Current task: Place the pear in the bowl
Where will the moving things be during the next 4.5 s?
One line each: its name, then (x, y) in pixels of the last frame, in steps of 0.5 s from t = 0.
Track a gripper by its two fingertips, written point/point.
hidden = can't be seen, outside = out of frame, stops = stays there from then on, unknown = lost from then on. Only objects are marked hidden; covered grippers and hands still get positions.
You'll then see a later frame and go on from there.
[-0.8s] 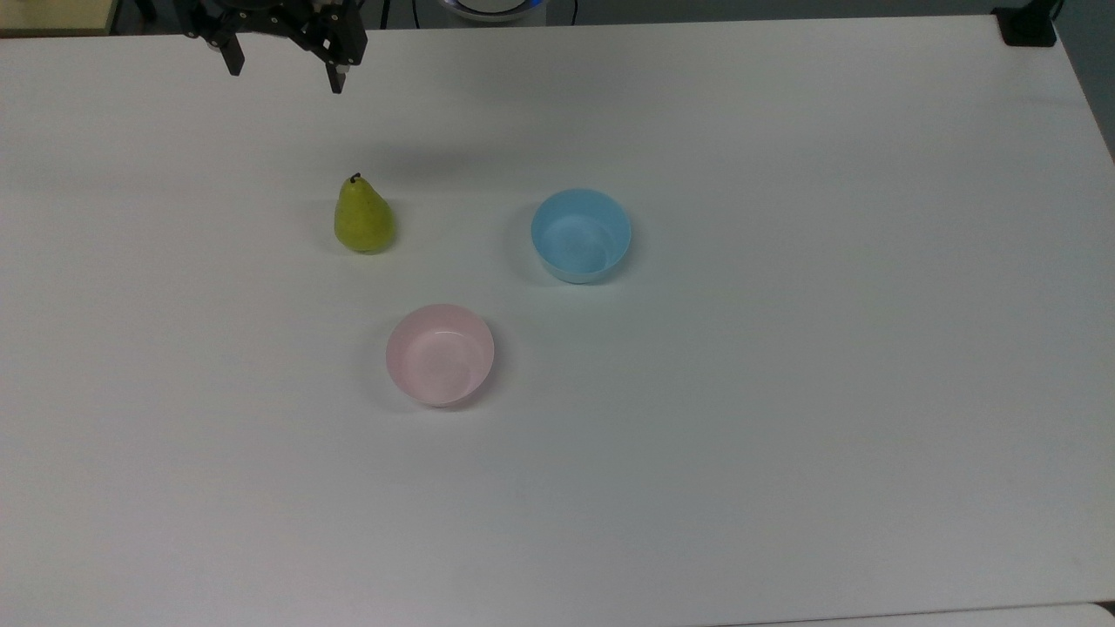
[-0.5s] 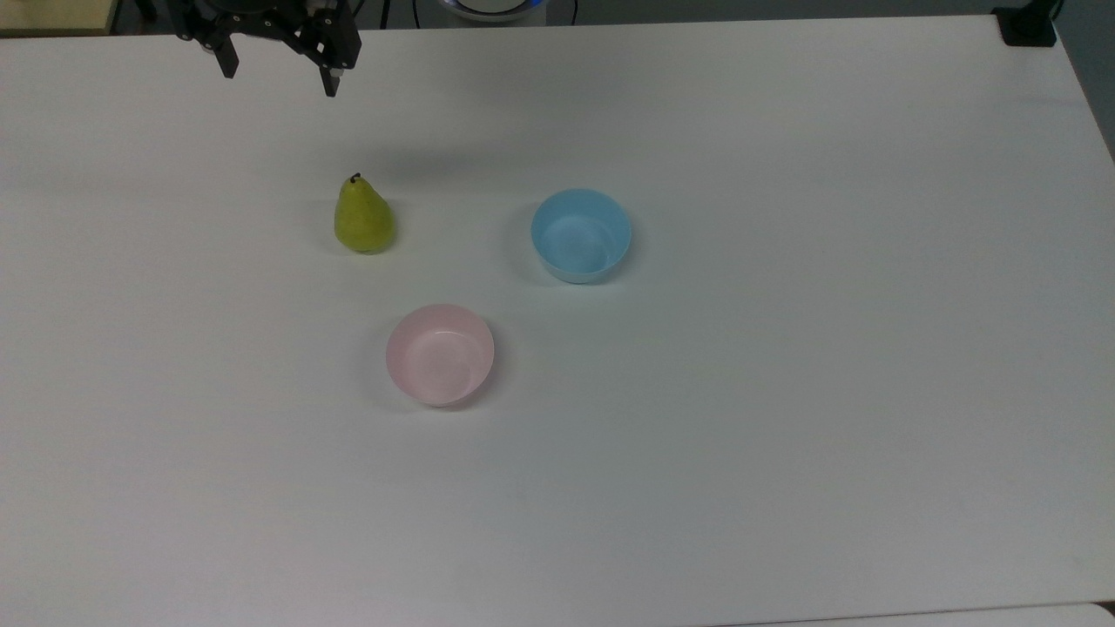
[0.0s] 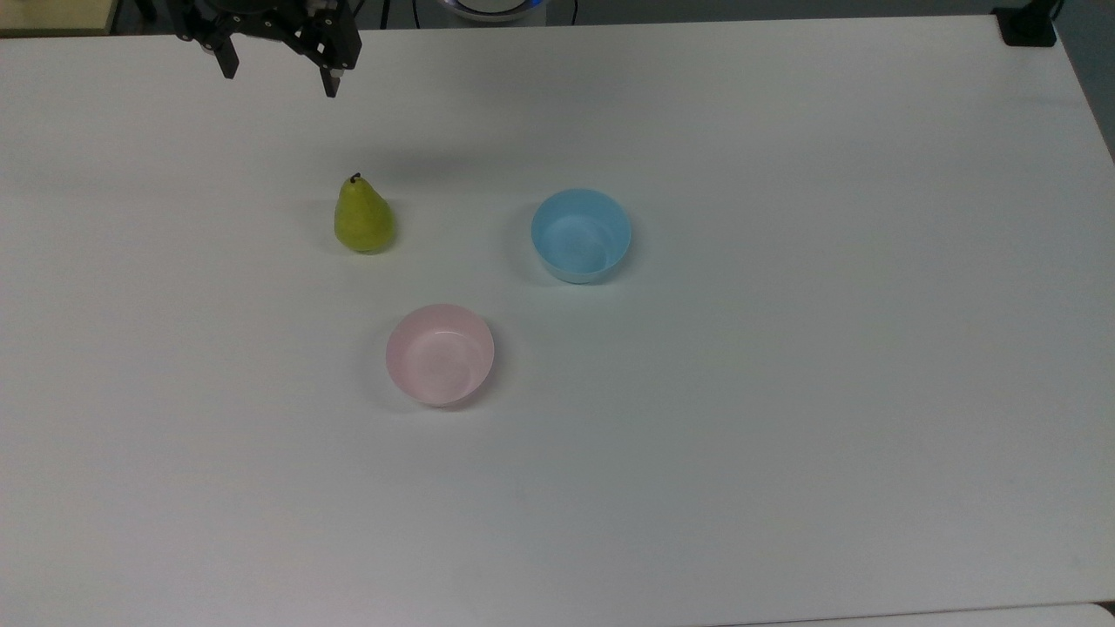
green pear: (364, 218) (364, 218) (364, 218) (364, 218) (362, 217) (358, 217) (358, 218) (366, 219) (393, 274) (437, 337)
gripper: (238, 72)/(329, 90) (238, 72)/(329, 90) (238, 72)/(329, 90) (254, 142)/(344, 158) (300, 200)/(381, 200) (308, 211)/(380, 207) (331, 214)/(378, 210) (333, 210)/(384, 206) (355, 256)/(409, 255) (417, 334)/(468, 337)

